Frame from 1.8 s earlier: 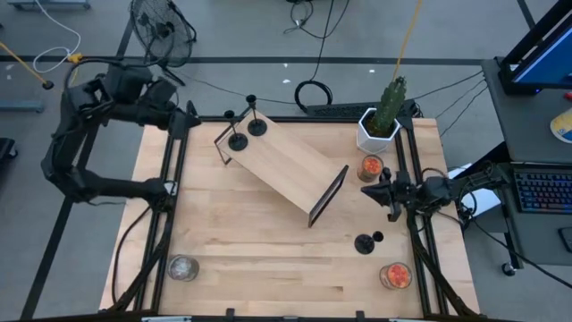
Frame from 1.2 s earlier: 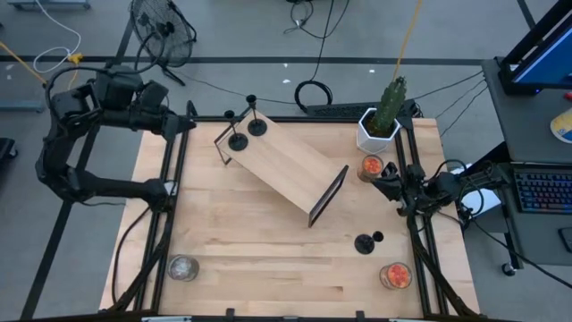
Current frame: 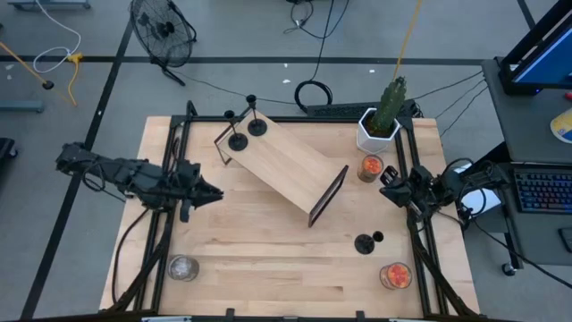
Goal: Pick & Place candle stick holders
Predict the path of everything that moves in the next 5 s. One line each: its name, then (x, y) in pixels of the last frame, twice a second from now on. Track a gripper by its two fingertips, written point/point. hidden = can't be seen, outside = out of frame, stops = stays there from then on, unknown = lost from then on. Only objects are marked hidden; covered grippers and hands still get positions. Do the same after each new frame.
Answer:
robot's right gripper: (377, 193)/(377, 193) (378, 191)/(378, 191) (369, 191)/(369, 191) (353, 205)/(353, 205) (374, 222)/(374, 222) (386, 234)/(386, 234) (382, 237)/(382, 237) (393, 250)/(393, 250) (386, 242)/(386, 242) (401, 234)/(401, 234) (398, 235)/(398, 235)

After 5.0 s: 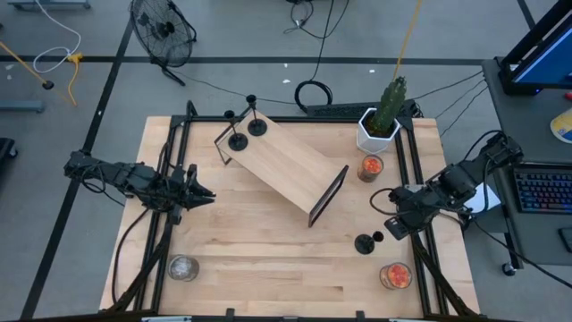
robot's right gripper: (398, 235)/(398, 235) (396, 239)/(397, 238) (396, 240)/(399, 238) (387, 242)/(393, 239) (383, 241)/(390, 238) (380, 238)/(386, 235) (380, 242)/(386, 239) (379, 243)/(385, 239) (377, 240)/(383, 237) stops

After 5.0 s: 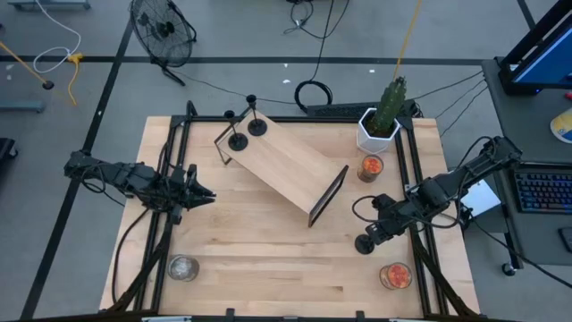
black candlestick holder: (368, 242) (368, 242) (368, 242) (368, 242) (368, 242) (362, 244) (351, 251) (330, 249) (303, 210) (278, 221) (271, 233)
robot's left gripper: (217, 197)/(215, 201) (217, 197)/(215, 201) (217, 197)/(215, 201) (217, 197)/(215, 201) (217, 197)/(215, 201) (217, 197)/(215, 201) (217, 197)/(215, 201) (218, 191)/(217, 195) (216, 185)/(215, 189) (228, 188)/(226, 192) (254, 204)/(253, 209)
robot's right gripper: (378, 238)/(380, 237) (378, 238)/(380, 237) (378, 237)/(380, 236) (378, 236)/(380, 235) (380, 235)/(381, 234) (377, 236)/(378, 236) (373, 242)/(374, 241) (352, 235)/(352, 235) (327, 199)/(327, 199) (299, 206)/(299, 205) (290, 216)/(290, 216)

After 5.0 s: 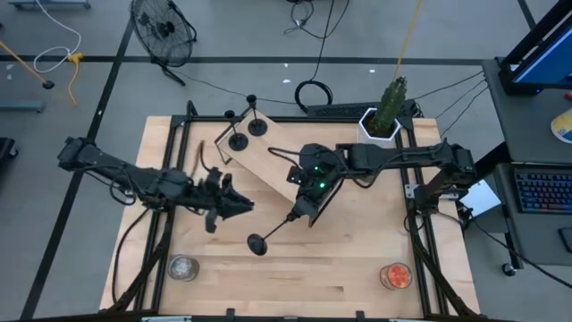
black candlestick holder: (271, 233) (269, 235) (270, 240) (270, 240) (269, 245) (268, 248) (267, 245) stops
robot's left gripper: (254, 204)/(253, 209) (275, 219)/(275, 224) (283, 217)/(282, 228) (292, 221)/(291, 231) (294, 220)/(293, 230) (293, 228)/(292, 237) (295, 230)/(294, 235) (293, 235)/(293, 235) (294, 234)/(293, 235) (291, 238)/(291, 239) (286, 243)/(286, 243)
robot's right gripper: (290, 216)/(290, 216) (288, 219)/(288, 218) (289, 223)/(290, 222) (289, 224)/(289, 223) (287, 229)/(287, 228) (284, 230)/(284, 230) (284, 230)/(284, 230) (284, 231)/(284, 230) (284, 232)/(284, 230) (285, 234)/(286, 231) (291, 232)/(291, 229)

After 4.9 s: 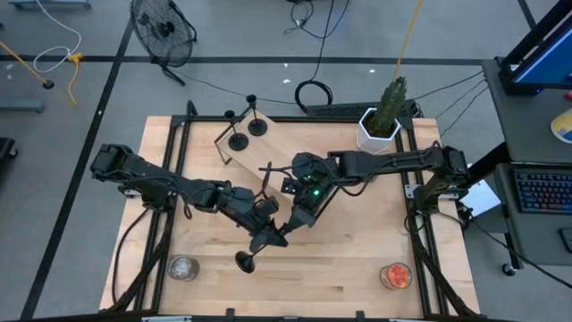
black candlestick holder: (262, 249) (268, 229) (269, 196) (266, 160) (271, 145) (269, 136) (268, 134) (267, 134) stops
robot's left gripper: (286, 243)/(286, 244) (290, 233)/(290, 234) (284, 171)/(284, 171) (275, 142)/(276, 143) (275, 122)/(276, 123) (271, 117)/(272, 117) (270, 114)/(271, 114) (269, 114)/(271, 115) (261, 114)/(269, 116) (259, 113)/(269, 115) (257, 111)/(267, 113)
robot's right gripper: (289, 234)/(290, 230) (302, 220)/(301, 216) (319, 207)/(317, 201) (321, 206)/(318, 200) (323, 193)/(321, 187) (328, 186)/(326, 180) stops

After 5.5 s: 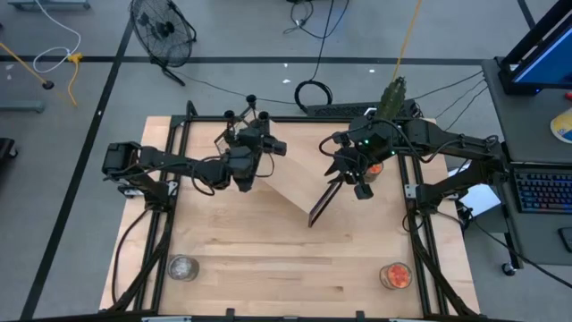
robot's left gripper: (259, 117)/(269, 119) (259, 117)/(269, 120) (259, 121)/(269, 124) (254, 142)/(264, 145) (267, 159)/(276, 163) (282, 144)/(290, 147) (282, 143)/(290, 146) (279, 142)/(287, 144) (276, 141)/(284, 143) (274, 140)/(282, 141) (270, 138)/(278, 139)
robot's right gripper: (328, 182)/(326, 176) (328, 182)/(326, 176) (328, 182)/(326, 176) (328, 182)/(326, 176) (328, 182)/(326, 176) (328, 182)/(326, 175) (328, 171)/(326, 165) stops

